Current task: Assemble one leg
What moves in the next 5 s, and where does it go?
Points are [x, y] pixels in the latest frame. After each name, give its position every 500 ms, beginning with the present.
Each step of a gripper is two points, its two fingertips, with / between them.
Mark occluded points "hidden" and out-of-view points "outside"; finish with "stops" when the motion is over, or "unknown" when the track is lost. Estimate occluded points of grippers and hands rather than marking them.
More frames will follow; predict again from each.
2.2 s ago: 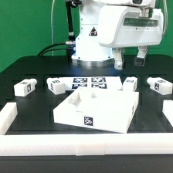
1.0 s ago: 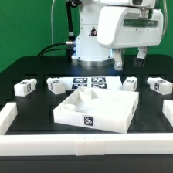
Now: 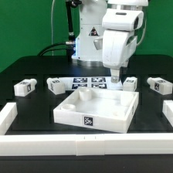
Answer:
white square tabletop: [98, 109] [98, 109] [98, 109] [99, 109] [100, 110] [109, 113] [124, 117] [132, 118] [134, 119] stops
gripper: [116, 81]/[122, 74] [115, 100]/[119, 91] [115, 101]/[118, 94] [116, 98]/[116, 97] [116, 98]/[116, 97] [125, 101]/[125, 100] [128, 102]/[128, 101] [138, 106]/[138, 105] [139, 109]/[137, 102] [140, 111]/[136, 100] [139, 106]/[136, 95]

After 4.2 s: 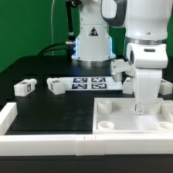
gripper: [139, 110]/[136, 101] [140, 111]/[136, 100] [140, 96]/[138, 86] [140, 92]/[140, 83] [132, 90]/[147, 84] [138, 84]/[158, 79] [152, 83]/[169, 78] [151, 82]/[168, 77] [150, 82]/[167, 76] [151, 82]/[167, 77] [150, 86]/[167, 81]

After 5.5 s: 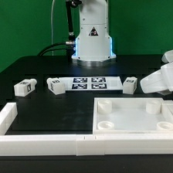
white table leg with tags: [161, 86] [161, 76] [161, 68] [161, 63] [161, 56] [162, 57] [157, 63] [163, 71] [168, 76] [169, 77] [169, 81]
gripper: [154, 85]/[162, 83] [154, 85]/[161, 82] [155, 62]/[163, 60] [155, 64]/[163, 62] [153, 56]/[163, 55] [153, 59]/[163, 58] [148, 66]/[158, 64] [155, 73]/[166, 71] [161, 77]/[171, 75] [159, 80]/outside [159, 84]/[171, 82]

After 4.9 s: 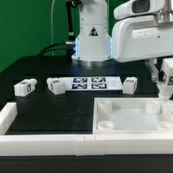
white table leg with tags: [169, 78] [169, 89] [168, 101] [168, 105] [167, 108] [166, 111] stops
gripper: [160, 81]/outside [161, 100]/outside [160, 102]/[171, 99] [160, 107]/[171, 105] [158, 111]/[171, 109] [152, 112]/outside [152, 109]/outside [159, 94]/outside [157, 96]/outside [153, 107]/outside [158, 107]/outside

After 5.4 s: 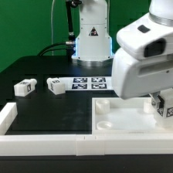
white square tabletop: [133, 119] [133, 118] [135, 117] [136, 120] stops
white table leg with tags: [166, 110] [165, 110] [168, 110] stops
gripper: [161, 106]/outside [157, 102]/outside [164, 100]/outside [163, 97]/outside [156, 105]/outside [161, 112]/outside [168, 109]/outside [165, 108]/outside [161, 106]/outside [156, 103]/outside [152, 106]/outside

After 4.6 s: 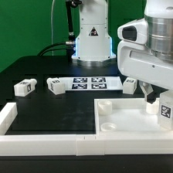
white square tabletop: [136, 120] [136, 120] [136, 120] [134, 120] [131, 119] [135, 119] [136, 120] [136, 120] [136, 120] [135, 120] [134, 120]
white table leg with tags: [168, 111] [168, 111] [168, 111] [166, 111] [163, 112] [168, 112] [168, 112] [168, 112] [168, 112] [167, 112] [166, 112]
gripper: [155, 103]/outside [151, 108]/outside [154, 111]/outside [157, 111]/outside [159, 109]/[171, 104] [161, 107]/outside [161, 105]/outside [153, 103]/outside [154, 108]/outside [157, 112]/outside [164, 109]/outside

